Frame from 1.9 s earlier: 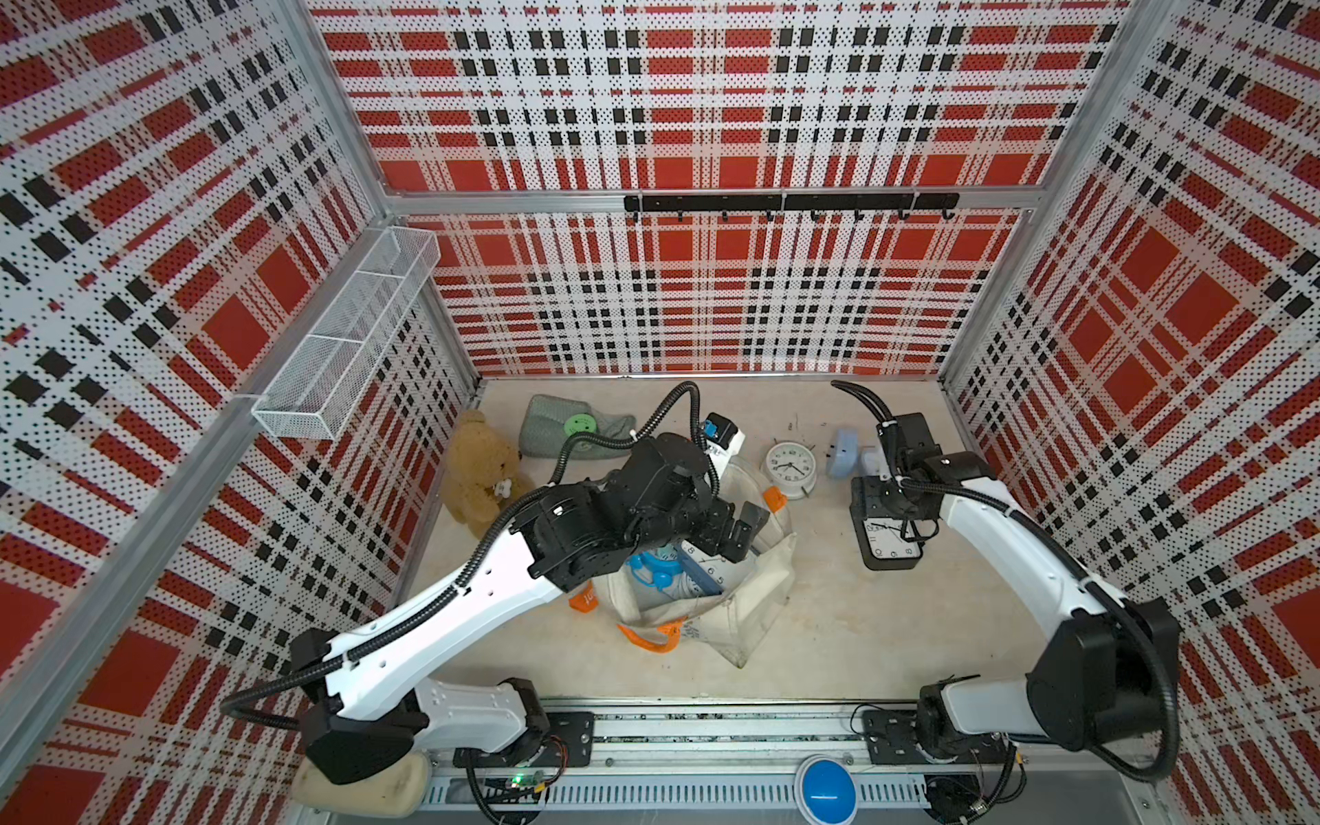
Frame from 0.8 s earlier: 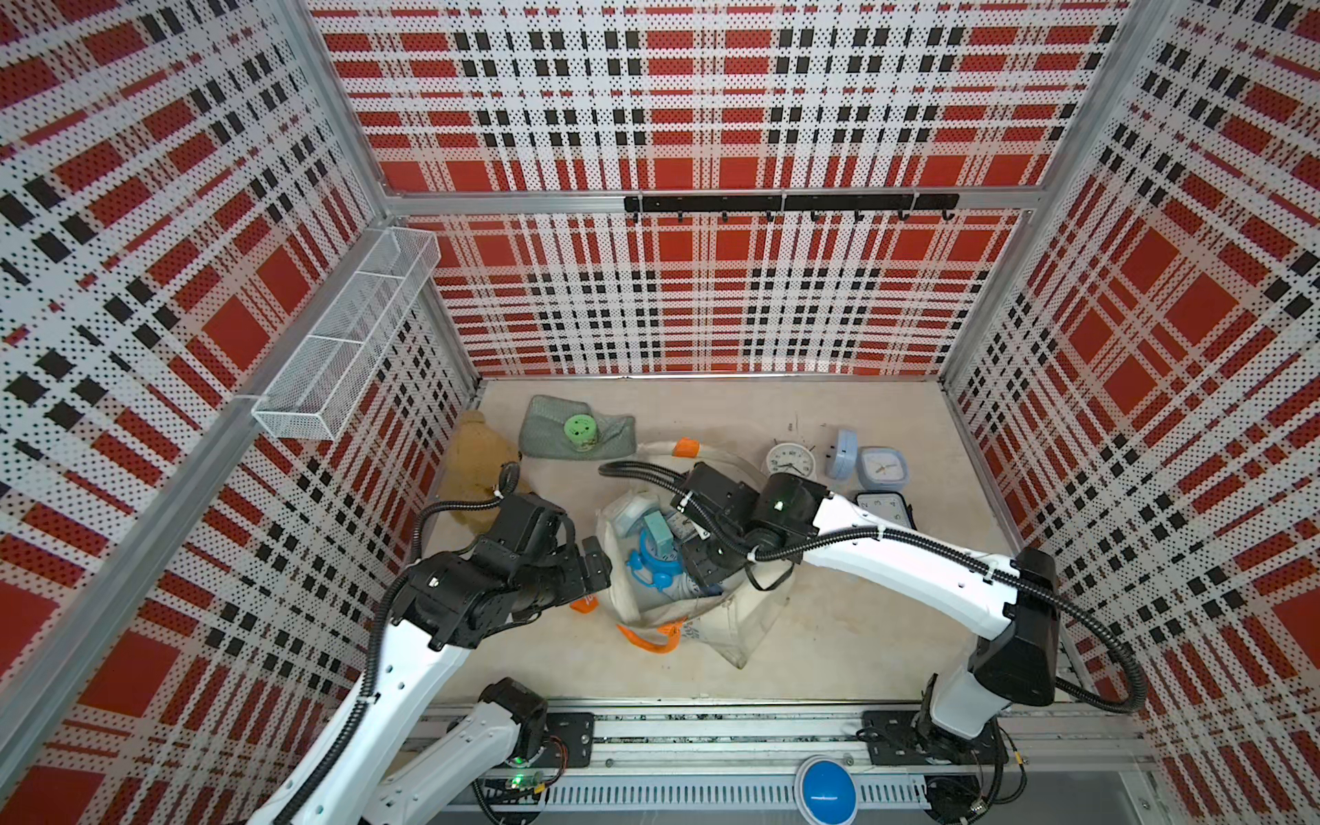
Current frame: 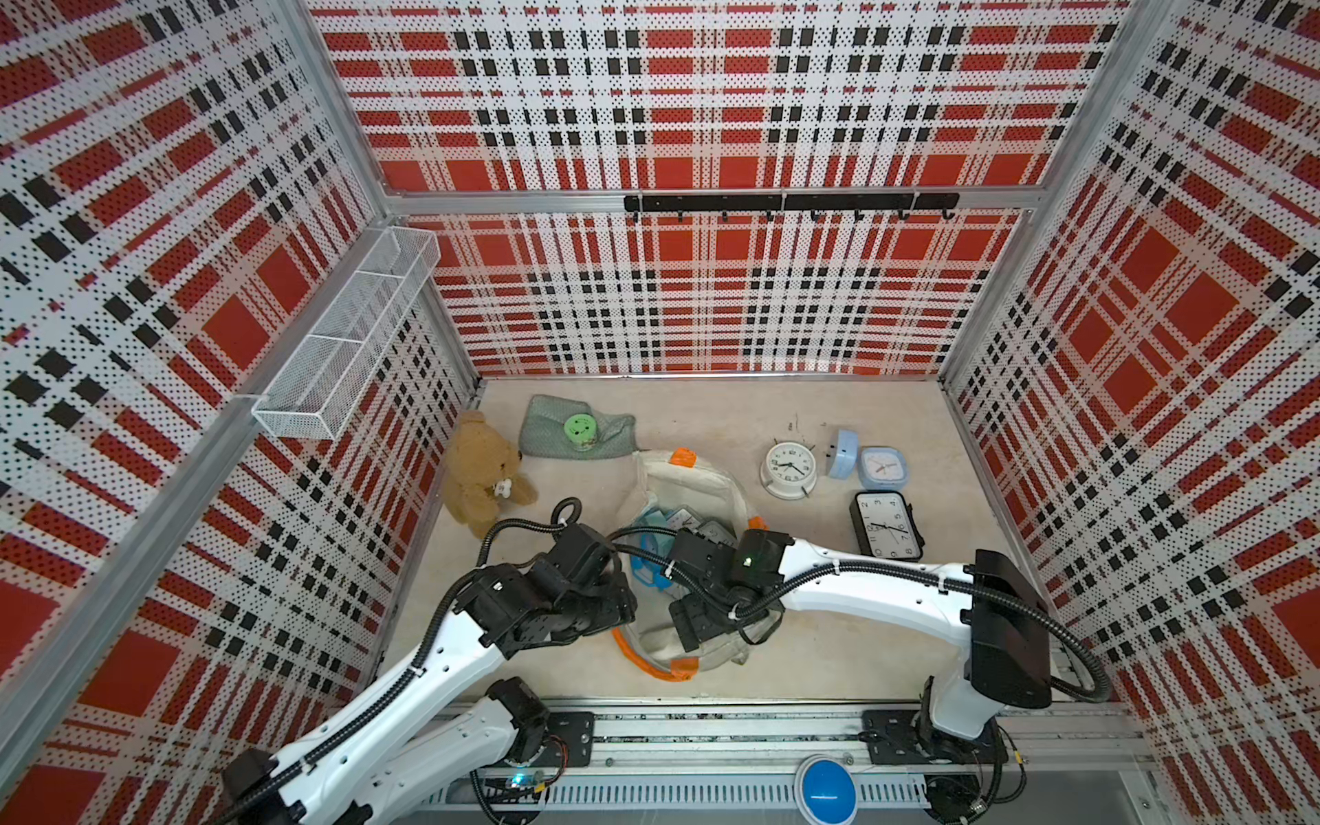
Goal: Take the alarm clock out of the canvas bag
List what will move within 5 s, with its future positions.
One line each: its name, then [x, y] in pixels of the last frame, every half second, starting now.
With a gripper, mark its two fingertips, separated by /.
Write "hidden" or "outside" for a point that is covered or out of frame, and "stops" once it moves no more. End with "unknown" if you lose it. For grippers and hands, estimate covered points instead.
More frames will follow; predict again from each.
small teal square alarm clock: [654, 526] [654, 530] [654, 534] hidden hidden [656, 532] hidden hidden hidden [751, 454] [825, 505]
robot's left gripper: [594, 618]/[635, 603] [599, 621]/[628, 609] [599, 622]/[629, 609] [600, 622]/[630, 608] [597, 615]/[630, 600] [587, 598]/[624, 583] [577, 596]/[618, 579] [573, 595]/[613, 576] [572, 587]/[614, 569] [578, 509]/[637, 505] [742, 512]/[797, 560]
robot's right gripper: [683, 636]/[731, 615] [659, 566]/[708, 544] [643, 543]/[675, 529] [647, 537]/[667, 528] [649, 530]/[666, 522] [657, 499]/[688, 484] [643, 540]/[677, 522] [649, 534]/[664, 527] [654, 527]/[669, 520] [730, 456]/[746, 452] [831, 502]/[845, 506]

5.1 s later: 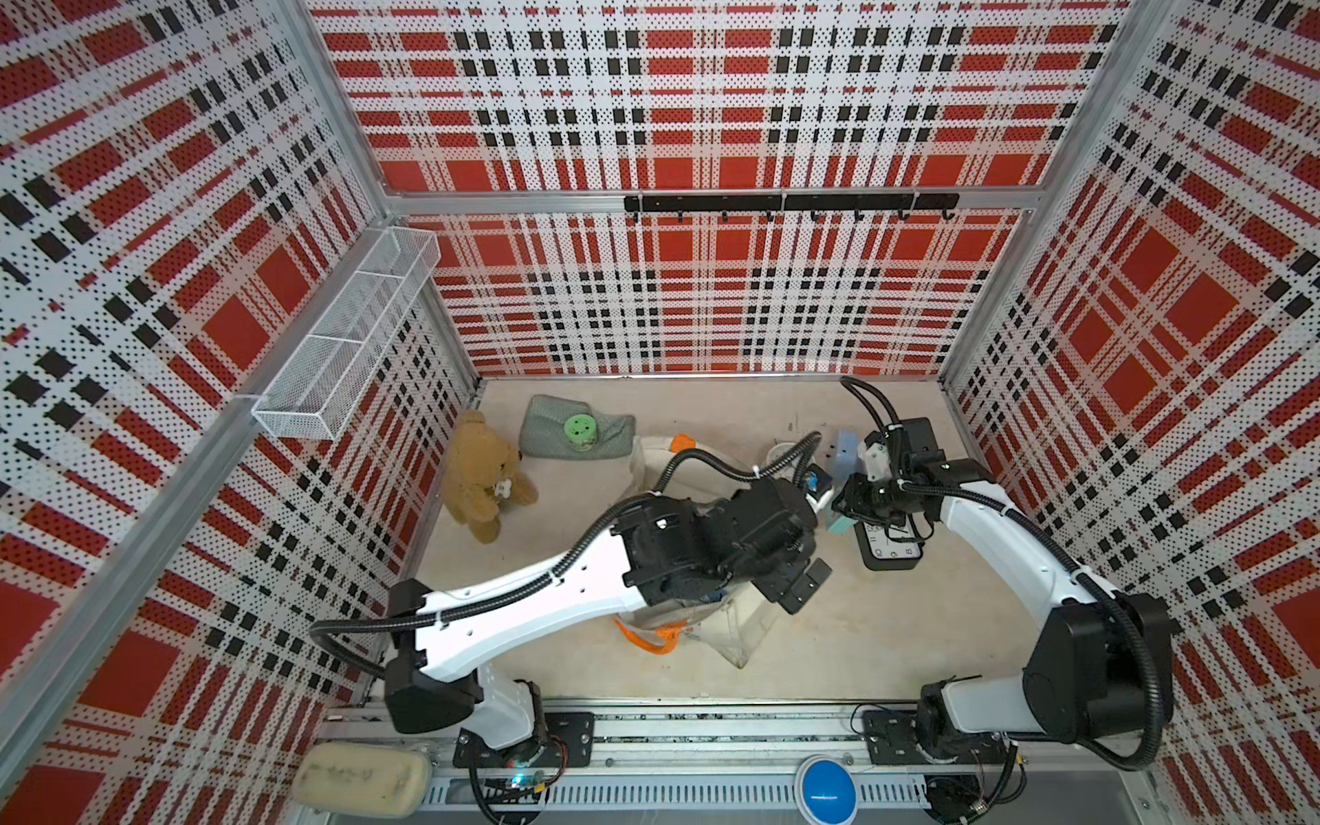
robot's left gripper: [765, 518]/[819, 569] [804, 522]/[859, 570] [768, 500]/[828, 537] [663, 519]/[722, 519] [648, 603]/[687, 592] [656, 612]/[698, 597] [651, 602]/[697, 578] [672, 573]/[711, 546] [684, 574]/[724, 549] [696, 560]/[727, 539] [709, 556]/[732, 542]
robot's right gripper: [831, 506]/[845, 510] [819, 511]/[834, 517] [820, 502]/[851, 511] [816, 436]/[849, 437] [730, 509]/[755, 499] [757, 592]/[786, 583] [774, 611]/[807, 604] [773, 616]/[805, 610] stops

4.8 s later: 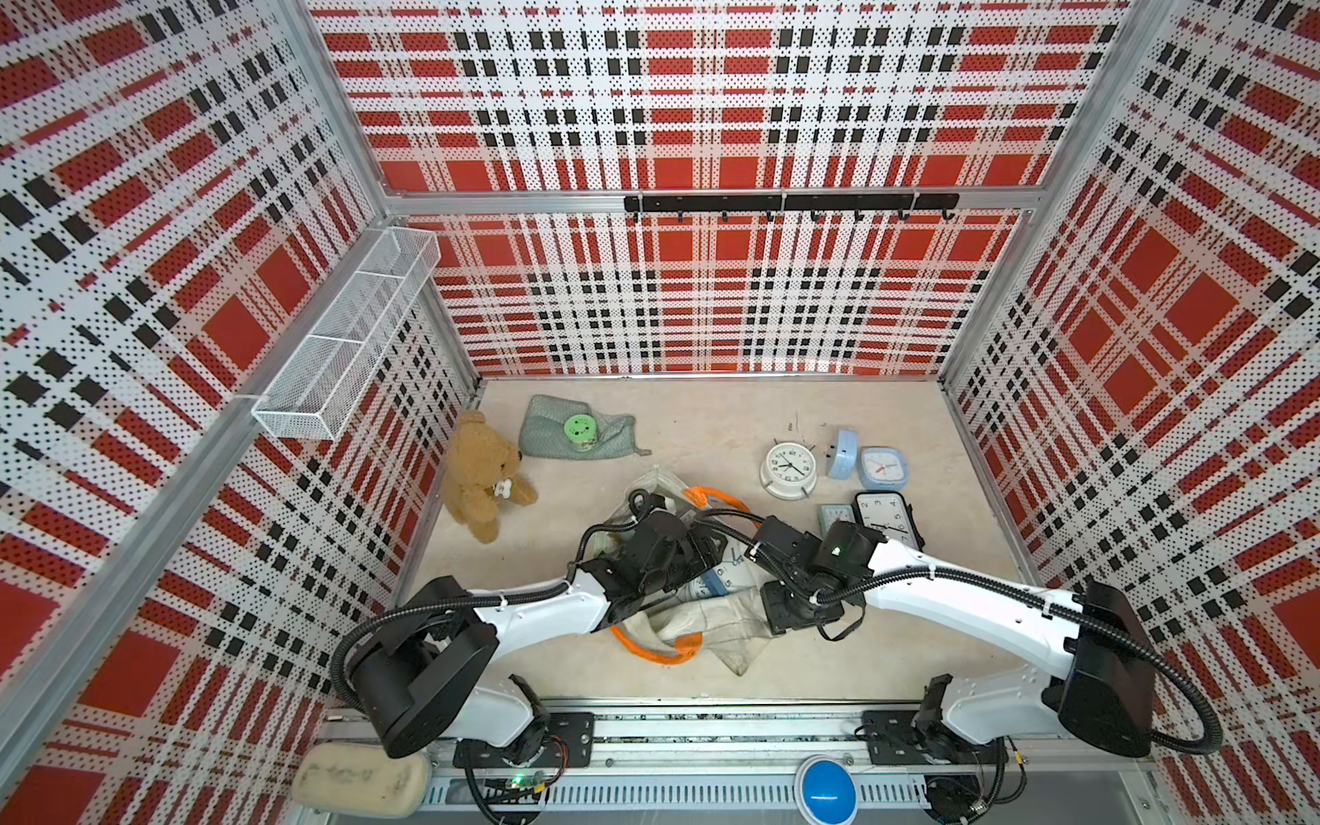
large blue rectangular alarm clock: [716, 561] [714, 559] [703, 544] [693, 530] [736, 443] [800, 427] [827, 423] [831, 427] [838, 460] [833, 530] [815, 528]
robot's left gripper: [702, 558]/[727, 541] [716, 549]/[734, 539] [709, 545]/[727, 536] [663, 507]/[684, 500] [703, 413]/[723, 411] [768, 401]/[781, 390] [797, 399]/[809, 386] [797, 397]/[815, 374] [715, 402]/[749, 374] [688, 439]/[726, 413] [691, 441]/[729, 414]
robot's right gripper: [770, 620]/[802, 613] [775, 618]/[812, 610] [765, 587]/[810, 575] [773, 511]/[821, 504] [842, 422]/[871, 440] [859, 422]/[857, 431] [843, 438]/[838, 444] [841, 440]/[838, 445] [848, 457]/[857, 465] [833, 540]/[850, 547] [799, 532]/[815, 536]

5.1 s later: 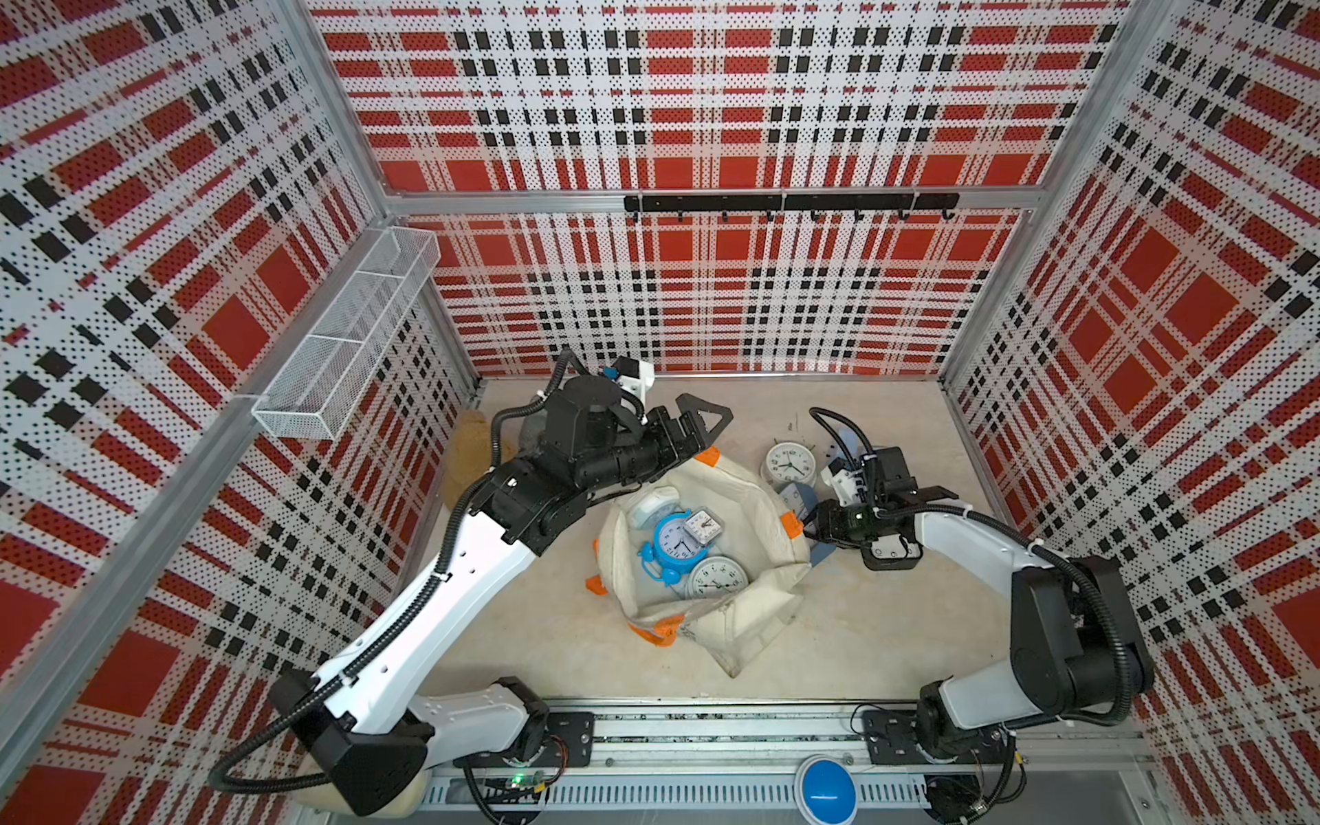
robot's left gripper: [693, 442]/[731, 415] [694, 447]/[732, 421] [691, 451]/[729, 424] [700, 507]/[750, 491] [700, 643]/[743, 640] [684, 659]/[729, 649] [672, 580]/[711, 551] [678, 542]/[725, 524] [685, 537]/[735, 529] [683, 539]/[727, 537] [687, 529]/[723, 529]
robot's right gripper: [799, 530]/[814, 534] [805, 535]/[834, 542] [788, 539]/[819, 542] [821, 469]/[858, 469] [756, 521]/[792, 513] [757, 612]/[797, 598] [763, 626]/[803, 616] stops

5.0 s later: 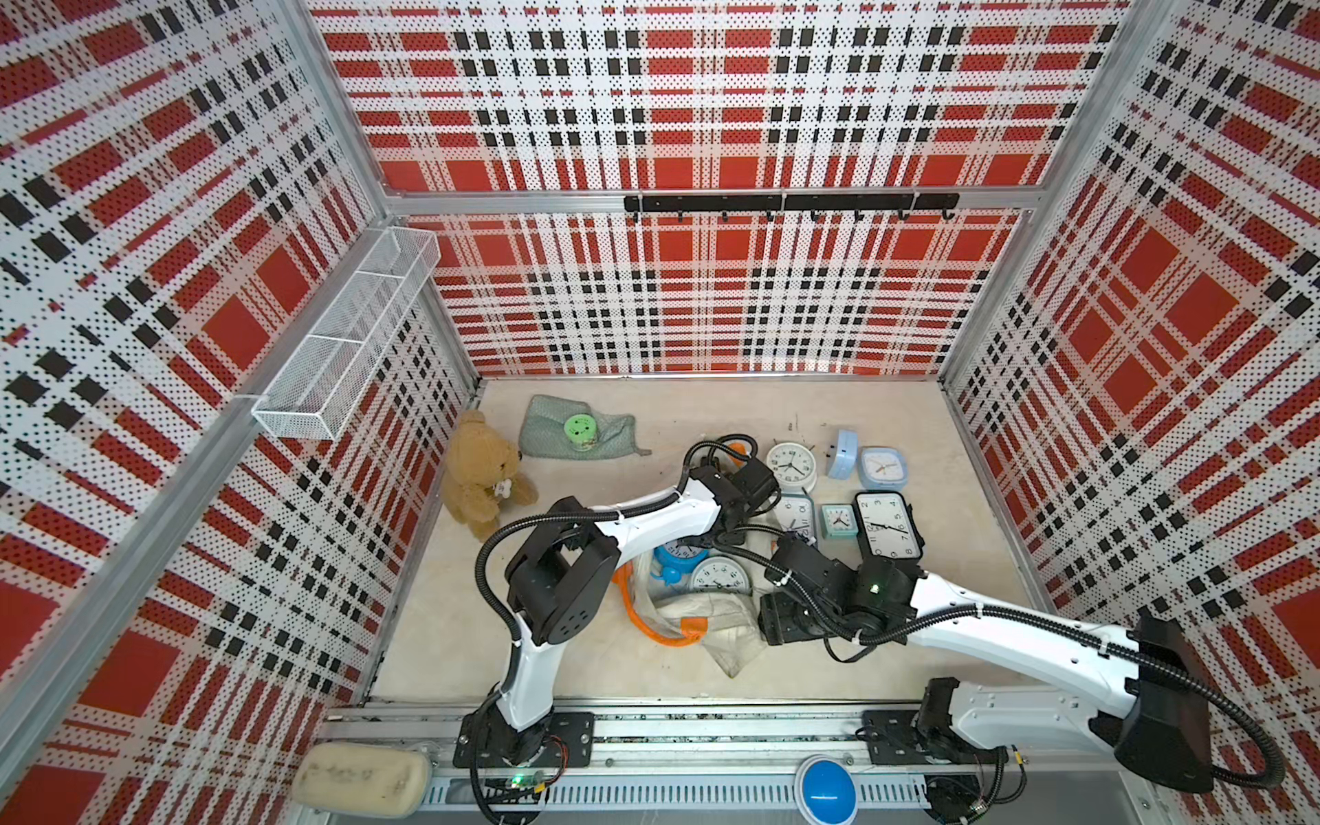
robot's left gripper: [687, 529]/[723, 529] [681, 528]/[713, 527] [665, 521]/[712, 516] [671, 526]/[719, 507] [673, 517]/[716, 498] [672, 515]/[708, 500] [668, 518]/[705, 504] [662, 525]/[704, 509] [666, 522]/[714, 505] [675, 520]/[715, 507] [669, 523]/[704, 513]

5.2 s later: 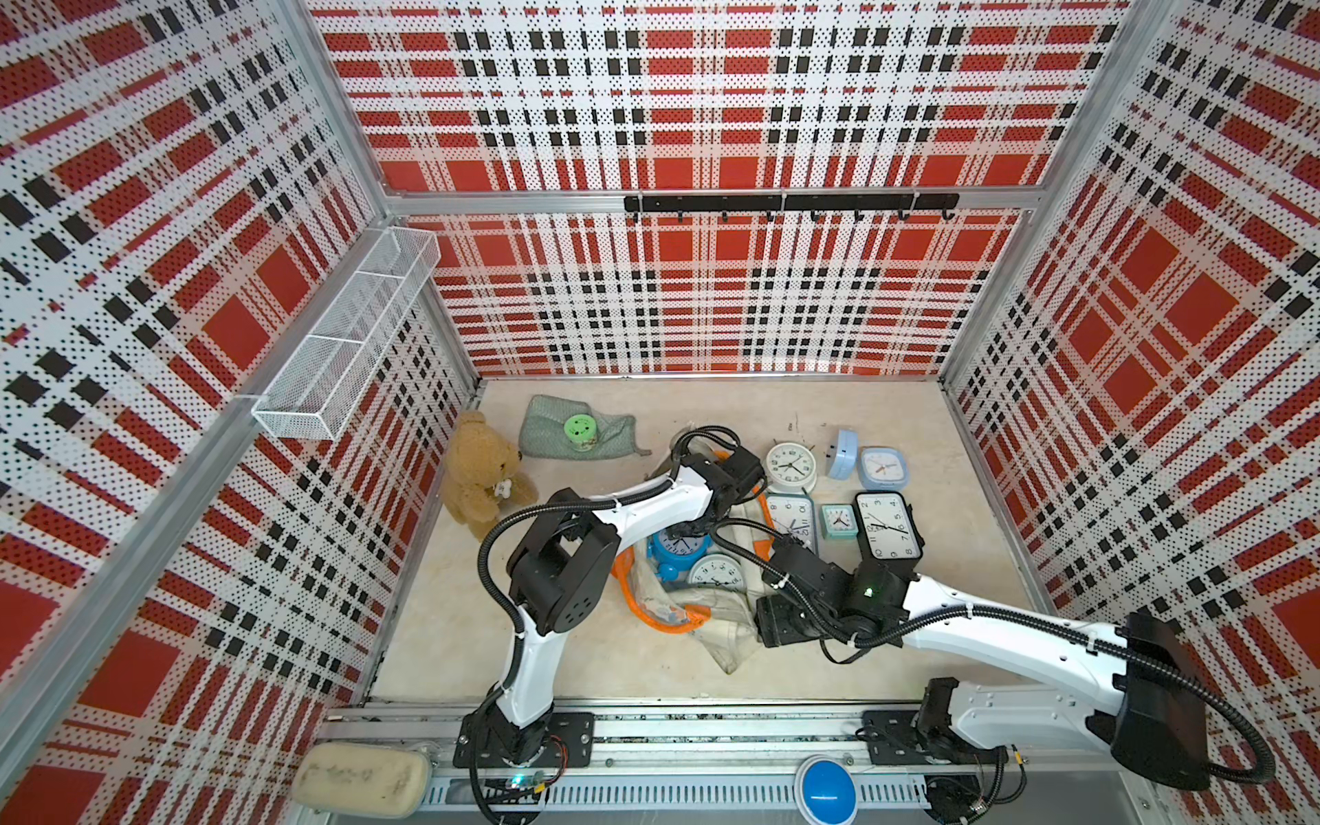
robot's left gripper: [670, 523]/[701, 515] [652, 525]/[685, 517] [668, 506]/[707, 509] [745, 483]/[782, 511] [765, 486]/[800, 521] [761, 478]/[805, 522] [627, 484]/[685, 484] [676, 520]/[735, 519] [679, 513]/[730, 511] [683, 512]/[720, 510] [688, 515]/[710, 514]
robot's right gripper: [755, 626]/[794, 620] [755, 591]/[796, 583] [785, 516]/[824, 517] [764, 481]/[788, 493] [760, 493]/[771, 501] [764, 496]/[773, 502] [767, 515]/[790, 522] [773, 533]/[807, 532] [776, 544]/[810, 543] stops

